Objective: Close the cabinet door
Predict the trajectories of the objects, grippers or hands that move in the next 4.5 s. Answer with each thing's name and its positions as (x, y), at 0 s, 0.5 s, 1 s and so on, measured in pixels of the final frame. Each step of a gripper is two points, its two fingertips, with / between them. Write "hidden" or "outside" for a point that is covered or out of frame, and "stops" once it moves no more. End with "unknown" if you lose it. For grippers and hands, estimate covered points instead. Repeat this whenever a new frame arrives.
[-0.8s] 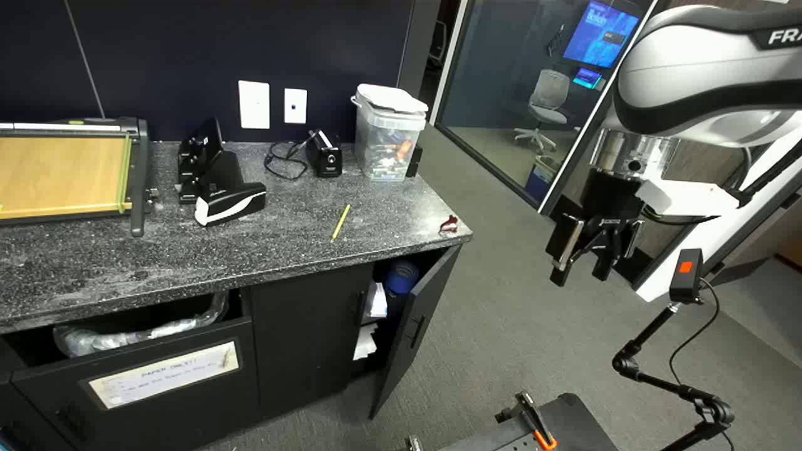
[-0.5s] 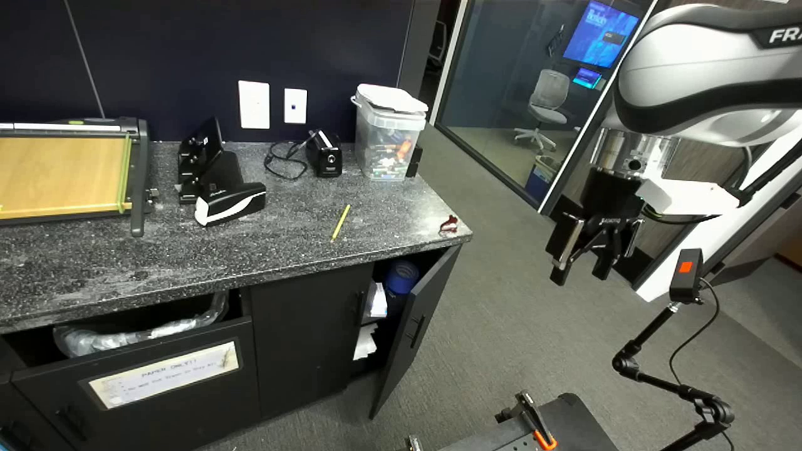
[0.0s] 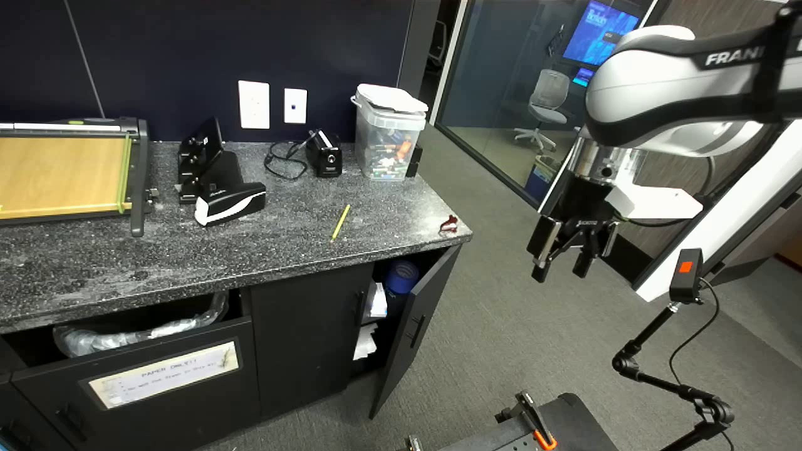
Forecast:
black cabinet door: (414, 327) (414, 327) (414, 327) (413, 327) (413, 327) (412, 327) (408, 327) (399, 322) (396, 314) (396, 314)
gripper: (576, 275)/(538, 279) (517, 283)/(485, 287) (489, 303)/(461, 307) (471, 330)/(447, 338) (455, 343)/(434, 355) (437, 341)/(419, 357) (426, 346)/(417, 356) (409, 315)/(409, 315) (403, 310)/(402, 311) (428, 315)/(419, 322)

